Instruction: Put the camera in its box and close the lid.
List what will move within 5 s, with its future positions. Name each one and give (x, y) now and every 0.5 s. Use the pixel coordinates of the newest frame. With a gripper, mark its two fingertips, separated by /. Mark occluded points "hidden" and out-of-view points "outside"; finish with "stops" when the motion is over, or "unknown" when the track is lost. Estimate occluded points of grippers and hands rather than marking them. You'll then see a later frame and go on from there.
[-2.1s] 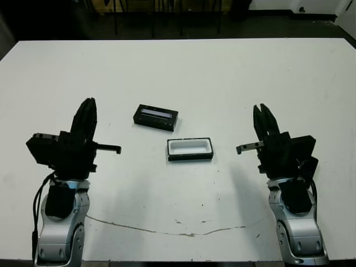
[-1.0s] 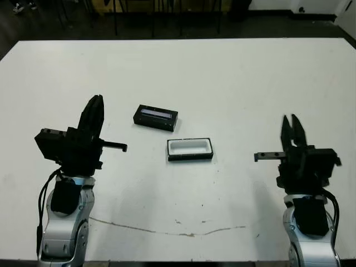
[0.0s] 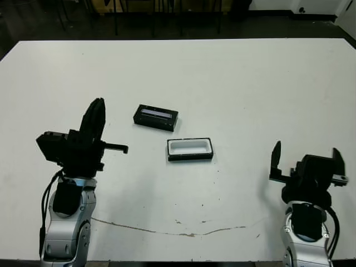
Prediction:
small black camera: hidden hidden (305, 175) (305, 175) (305, 175) (305, 175) (305, 175) (309, 175) (309, 143) (268, 122) (226, 101)
left gripper: (98, 98)/(103, 98) (98, 100)/(102, 100) (96, 101)/(101, 101) (93, 100)/(98, 100) (92, 100)/(96, 100) (91, 100)/(96, 100) (91, 99)/(95, 99) (91, 100)/(96, 100) (95, 101)/(100, 101) (97, 104)/(101, 104) (98, 107)/(103, 107)
right gripper: (279, 141)/(334, 148) (280, 151)/(336, 160) (280, 159)/(336, 172) (276, 161)/(330, 178) (280, 161)/(327, 181) (290, 166)/(321, 182) (298, 170)/(317, 180) (301, 171)/(320, 180) (299, 145)/(320, 151) (267, 120)/(274, 130) (236, 95)/(228, 110)

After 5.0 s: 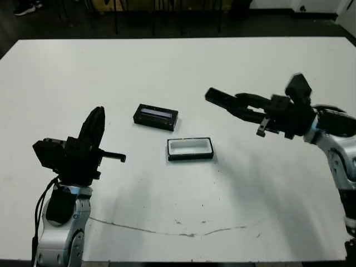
small black camera: (226, 101) (217, 114) (207, 127) (200, 138) (197, 143) (195, 143) (191, 145) stops
right gripper: (236, 95)/(228, 110) (224, 106)/(221, 120) (213, 117)/(214, 131) (204, 126)/(209, 141) (200, 132)/(206, 146) (198, 133)/(204, 147) (193, 137)/(198, 151) (191, 138)/(195, 152) (194, 132)/(197, 151) (202, 114)/(204, 147) (214, 92)/(204, 131)

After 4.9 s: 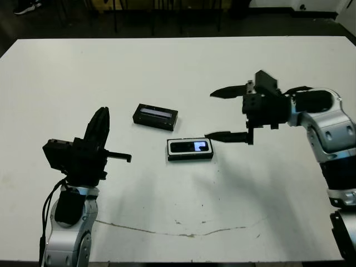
black box lid: (156, 117) (156, 117) (156, 117) (156, 117) (156, 117) (158, 117) (158, 117) (153, 119) (151, 122) (151, 130) (146, 138)
left gripper: (102, 107)/(107, 107) (102, 107)/(107, 107) (108, 91)/(112, 92) (145, 41)/(148, 45) (157, 77)/(158, 80) (153, 93)/(154, 96) (150, 99)/(150, 102) (143, 104)/(143, 107) (142, 109)/(141, 112) (140, 120)/(139, 123) (133, 129)/(131, 132)
right gripper: (210, 95)/(204, 136) (230, 81)/(204, 111) (258, 113)/(239, 122) (263, 121)/(257, 123) (267, 122)/(261, 124) (265, 126)/(259, 128) (262, 129)/(256, 131) (260, 129)/(254, 131) (257, 130)/(251, 132) (255, 131)/(249, 133) (255, 132)/(249, 133)

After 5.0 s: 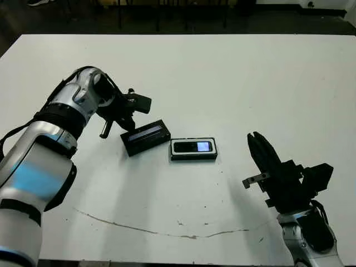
black box lid: (146, 138) (149, 147) (151, 149) (152, 151) (152, 151) (152, 151) (152, 151) (152, 151) (152, 151) (151, 150) (150, 148)
left gripper: (133, 129)/(131, 132) (138, 139)/(136, 142) (123, 133)/(122, 136) (109, 118)/(109, 121) (101, 95)/(110, 98) (108, 118)/(130, 123) (119, 135)/(151, 143) (124, 140)/(157, 151) (130, 145)/(163, 158) (133, 148)/(165, 161) (134, 150)/(160, 157)
right gripper: (255, 132)/(249, 133) (253, 133)/(248, 135) (252, 133)/(247, 135) (251, 134)/(246, 135) (251, 134)/(245, 136) (248, 135)/(242, 137) (245, 136)/(240, 138) stops

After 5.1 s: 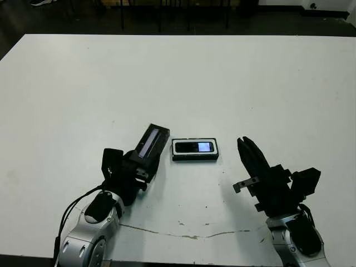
black box lid: (150, 147) (146, 142) (153, 138) (168, 136) (183, 135) (185, 139) (186, 141) (189, 144) (193, 145) (196, 146) (197, 148)
left gripper: (134, 150)/(159, 156) (130, 145)/(154, 154) (135, 137)/(154, 150) (151, 130)/(162, 146) (165, 124)/(169, 142) (167, 128)/(171, 147) (167, 133)/(171, 153) (170, 136)/(174, 158) (176, 136)/(181, 160) (180, 136)/(185, 161) (183, 136)/(185, 162)
right gripper: (244, 136)/(239, 138) (244, 138)/(238, 139) (253, 135)/(247, 137) (267, 130)/(262, 132) (281, 126)/(276, 128) (280, 129)/(275, 130) (277, 131)/(272, 133) (278, 132)/(273, 135) stops

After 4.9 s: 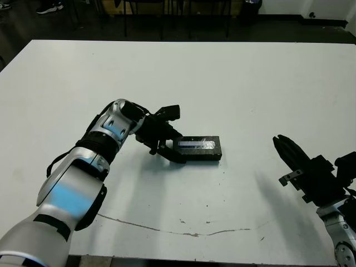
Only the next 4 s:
left gripper: (182, 136)/(186, 162) (184, 136)/(184, 163) (164, 131)/(162, 163) (135, 119)/(136, 154) (143, 93)/(156, 118) (184, 96)/(199, 103) (199, 134)/(203, 137) (186, 130)/(190, 132) (137, 105)/(141, 107)
right gripper: (279, 135)/(274, 137) (278, 134)/(273, 136) (280, 134)/(275, 136) (279, 134)/(274, 136) (277, 135)/(271, 137) (276, 134)/(271, 136) (278, 132)/(272, 134) (275, 132)/(269, 134) (268, 128)/(262, 130)

